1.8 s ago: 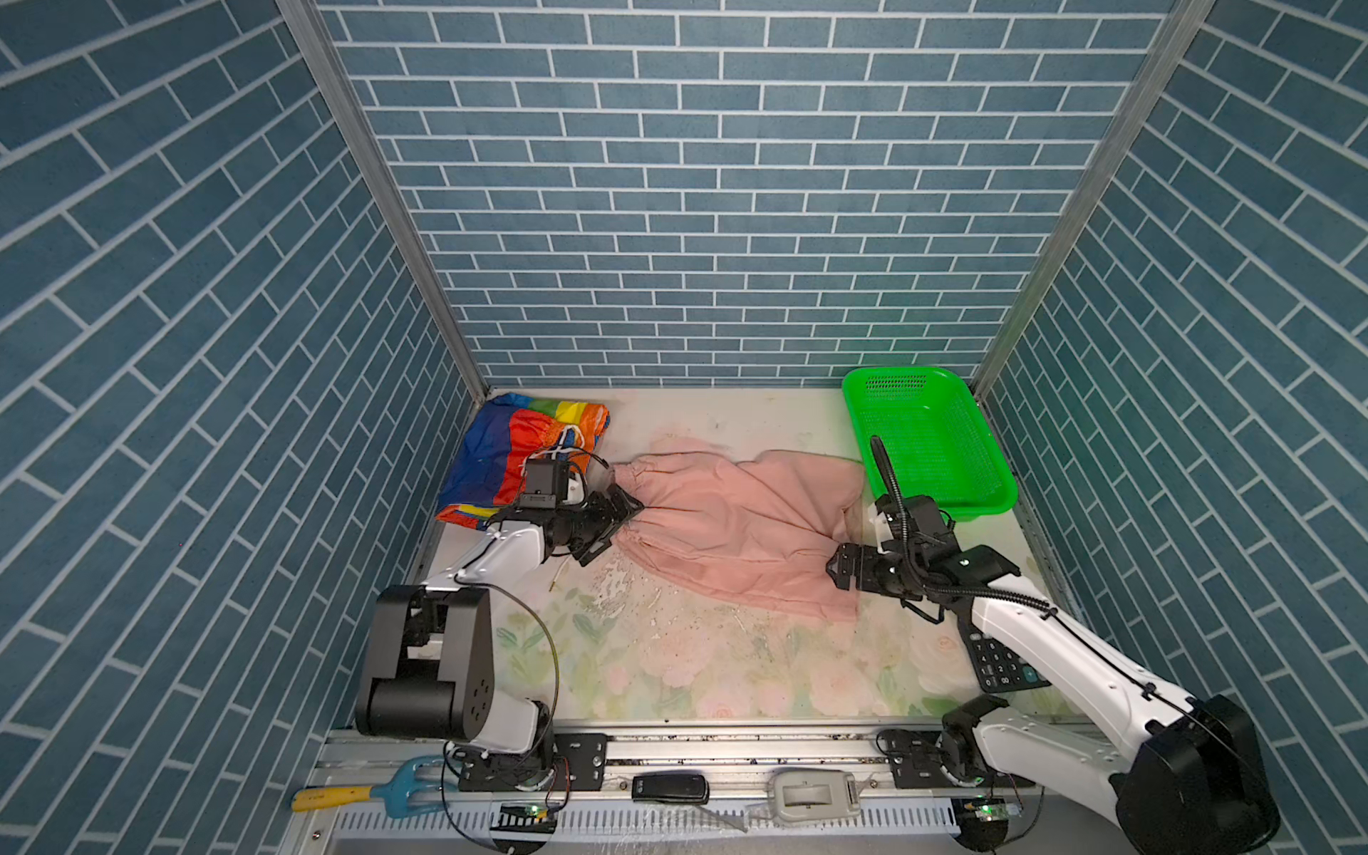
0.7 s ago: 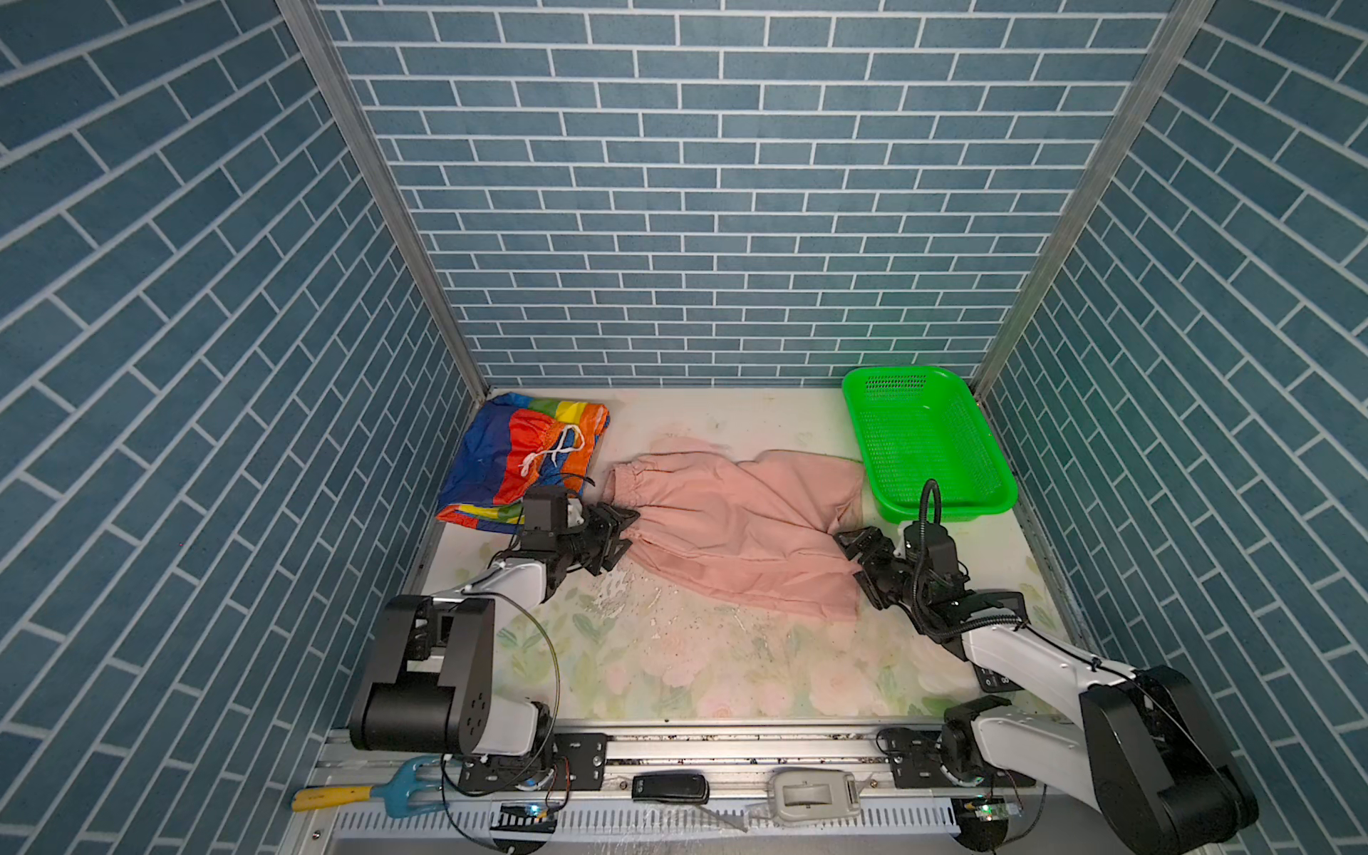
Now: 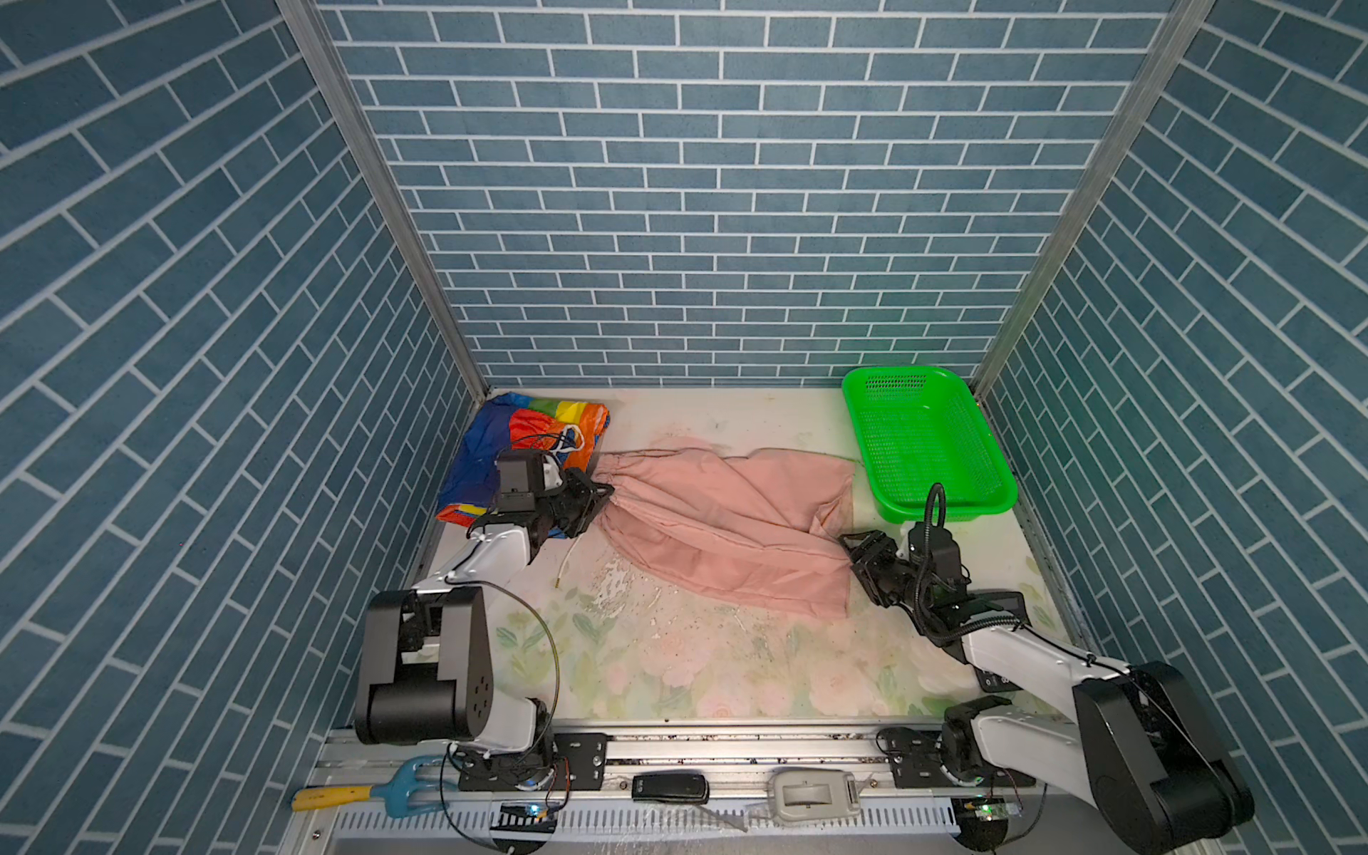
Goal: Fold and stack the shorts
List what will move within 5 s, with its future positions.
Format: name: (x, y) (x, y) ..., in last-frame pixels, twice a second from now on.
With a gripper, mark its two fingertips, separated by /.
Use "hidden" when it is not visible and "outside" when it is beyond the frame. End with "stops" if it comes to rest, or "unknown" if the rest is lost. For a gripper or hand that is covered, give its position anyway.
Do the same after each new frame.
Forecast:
robot's left gripper: (612, 491)/(613, 489) (611, 491)/(612, 489) (601, 426)/(602, 424) (594, 430)/(595, 428) (584, 515)/(587, 510) (555, 526)/(581, 488) (619, 491)/(653, 463) (607, 552)/(641, 522) (603, 563)/(638, 532) (638, 519)/(673, 491) (617, 530)/(651, 502)
robot's right gripper: (841, 538)/(853, 565) (840, 556)/(844, 566) (855, 448)/(856, 449) (831, 522)/(833, 522) (823, 593)/(824, 594) (824, 600)/(845, 611) (805, 528)/(843, 549) (791, 490)/(822, 513) (794, 481)/(831, 496) (727, 472)/(760, 480) (737, 466)/(764, 481)

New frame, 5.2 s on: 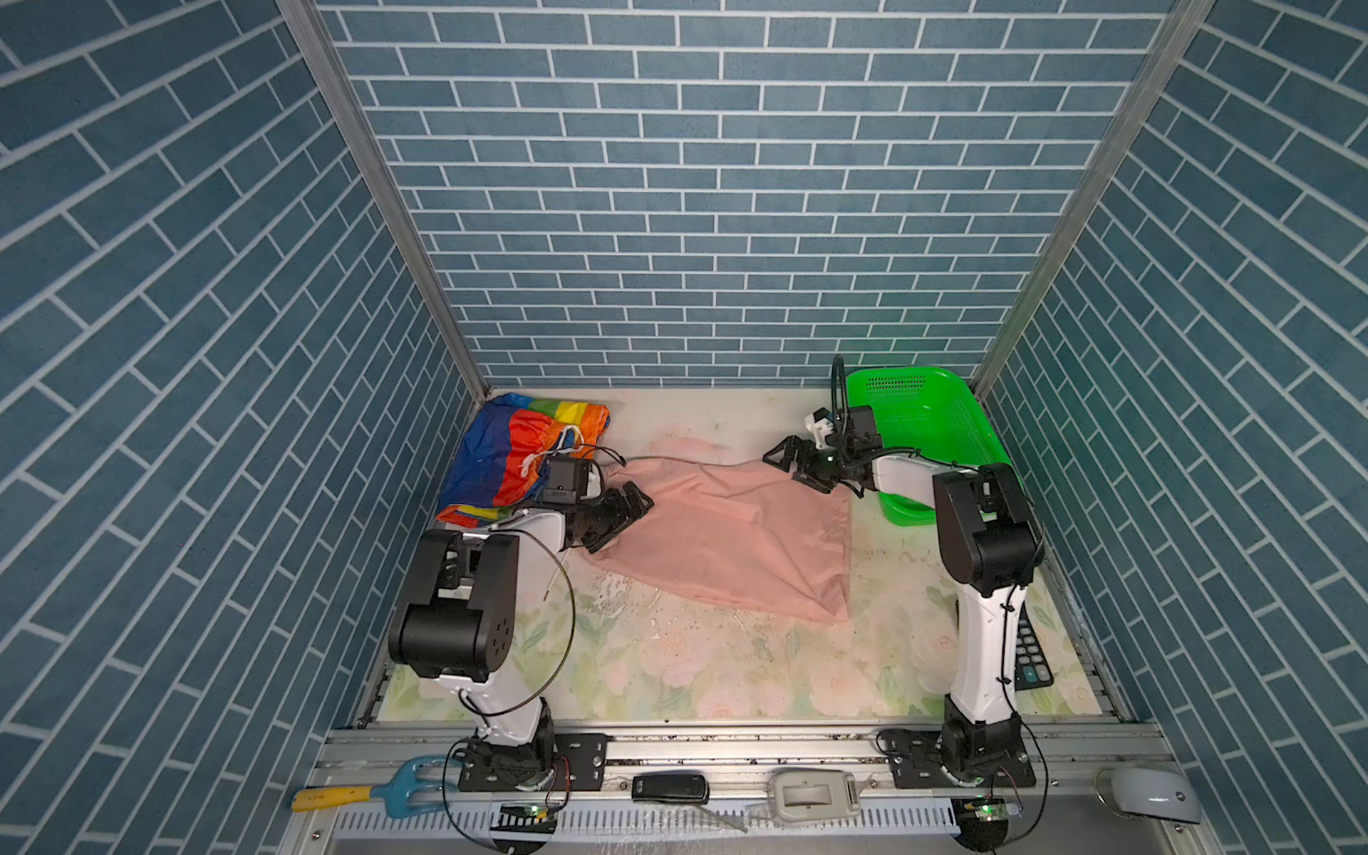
robot's left gripper: (617, 531)/(651, 505) (616, 502)/(656, 480) (621, 522)/(664, 502) (608, 520)/(654, 502) (589, 537)/(635, 524) (614, 527)/(631, 523) (613, 526)/(618, 525) (590, 477)/(596, 478) (675, 472)/(681, 473) (738, 485)/(743, 485) (757, 524)/(787, 517)
robot's right gripper: (762, 459)/(790, 475) (804, 543)/(845, 555) (811, 577)/(848, 584) (843, 580)/(845, 580) (858, 581)/(860, 581) (856, 581)/(858, 581) (847, 578)/(849, 578) (808, 571)/(810, 571) (799, 567)/(801, 567) (793, 565)/(794, 565) (782, 563)/(799, 566)

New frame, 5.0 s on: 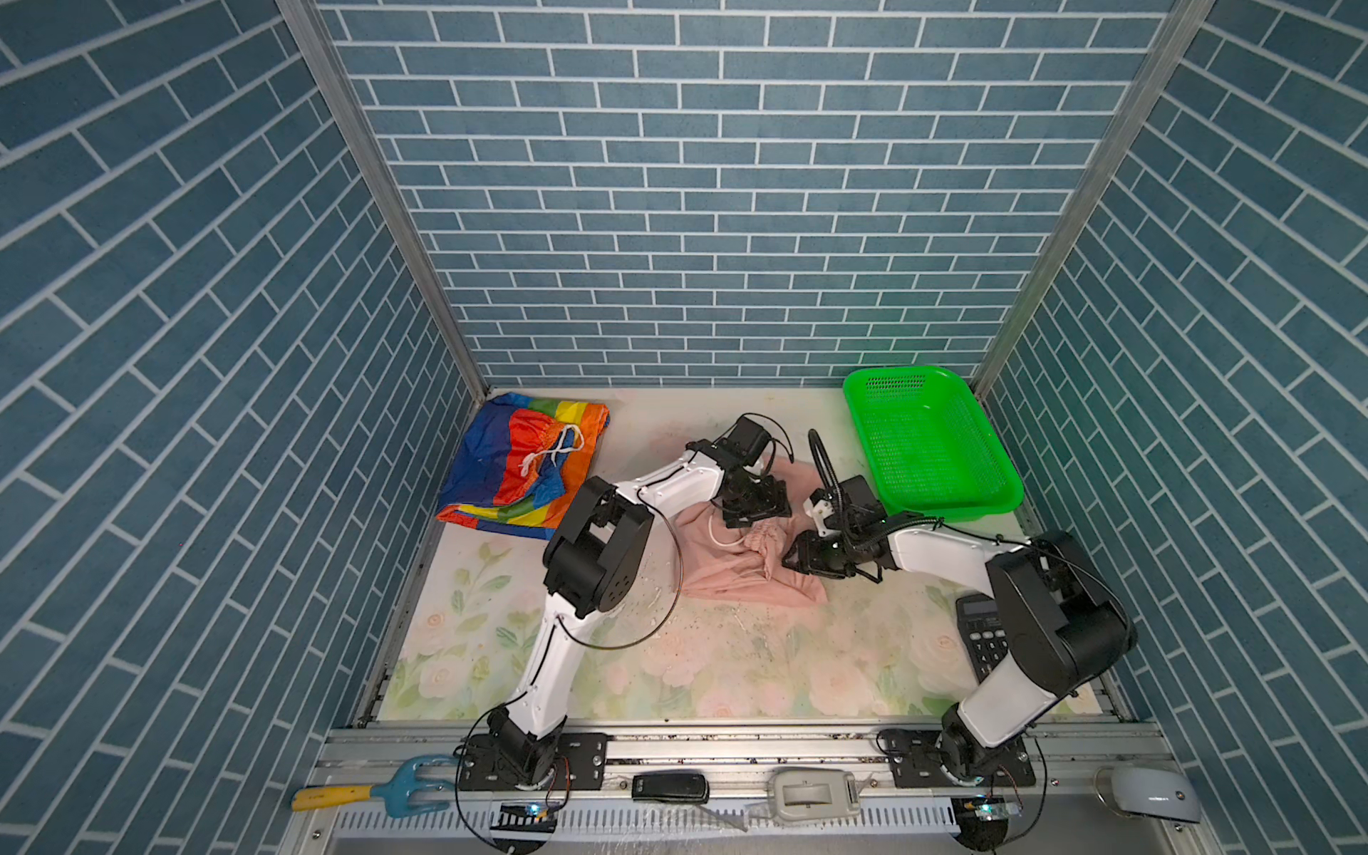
pink shorts: (750, 534) (750, 534) (756, 535) (783, 540) (787, 543) (785, 539) (783, 537) (784, 537) (783, 538) (748, 528) (642, 490)
robot's left gripper: (757, 522)/(792, 513) (687, 447)/(725, 431) (685, 518)/(715, 491) (727, 546)/(756, 520) (741, 489)/(771, 465) (720, 500)/(748, 473) (699, 487)/(727, 462) (699, 532)/(738, 518) (722, 543)/(747, 537) (701, 506)/(703, 506) (607, 446)/(608, 447)
robot's right gripper: (783, 564)/(803, 567) (774, 523)/(824, 519) (759, 537)/(805, 521) (812, 545)/(862, 535) (804, 523)/(856, 512) (809, 542)/(859, 532) (836, 542)/(888, 537) (831, 534)/(883, 531) (831, 535)/(882, 533) (824, 529)/(875, 528) (766, 525)/(813, 517)

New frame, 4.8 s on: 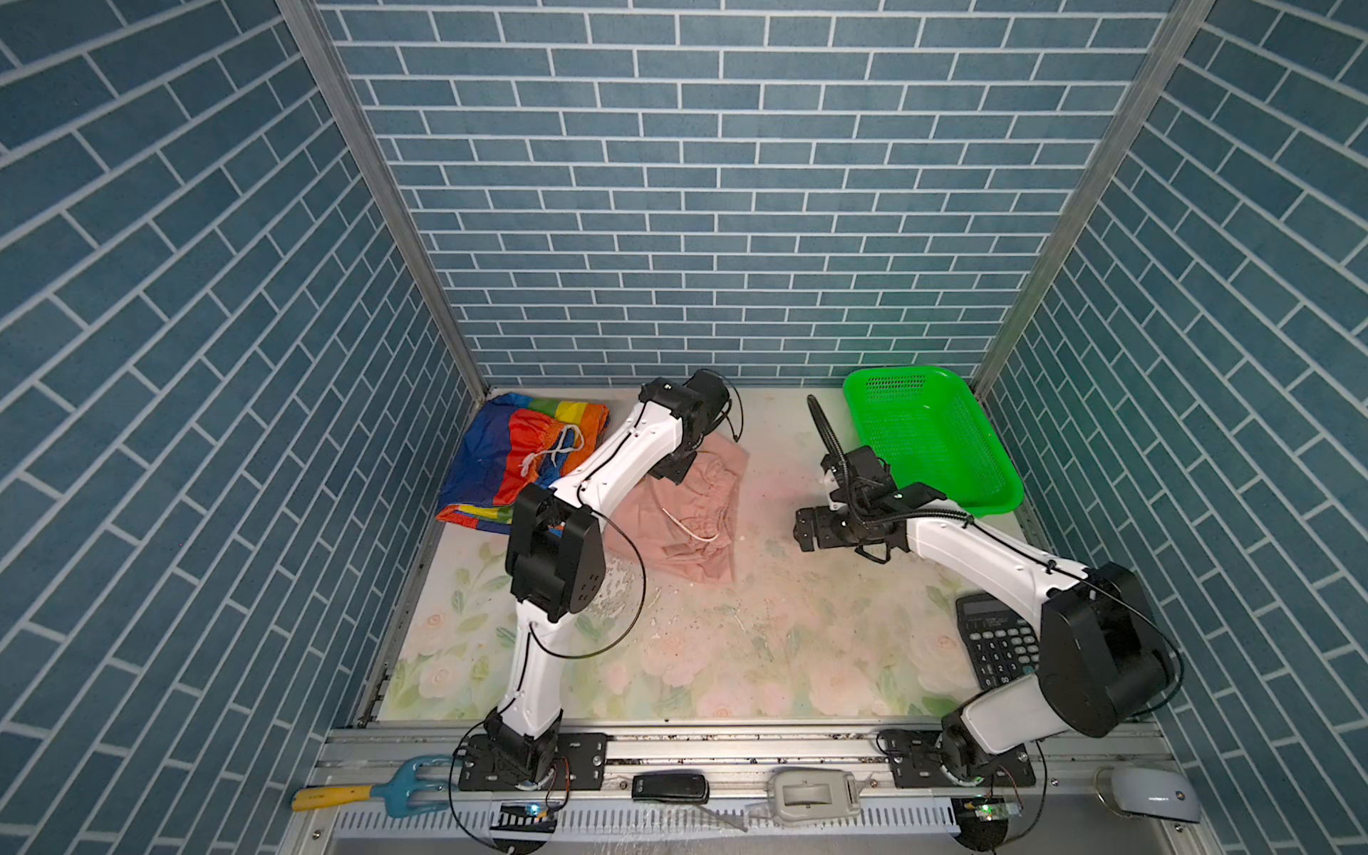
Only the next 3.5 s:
pink shorts: (678, 507) (601, 470) (573, 464) (554, 445) (548, 454) (539, 455) stops
robot's left gripper: (644, 466)/(646, 467) (583, 424)/(584, 426) (546, 406)/(547, 407) (497, 408)/(499, 409) (454, 399)/(505, 418) (493, 476)/(551, 468) (513, 516)/(567, 507) (528, 508)/(580, 505)
robot's right gripper: (795, 534)/(843, 529) (754, 523)/(800, 514) (740, 512)/(784, 505) (732, 511)/(775, 504) (774, 516)/(820, 512) (890, 497)/(946, 500) (907, 515)/(962, 519) (933, 511)/(988, 525)

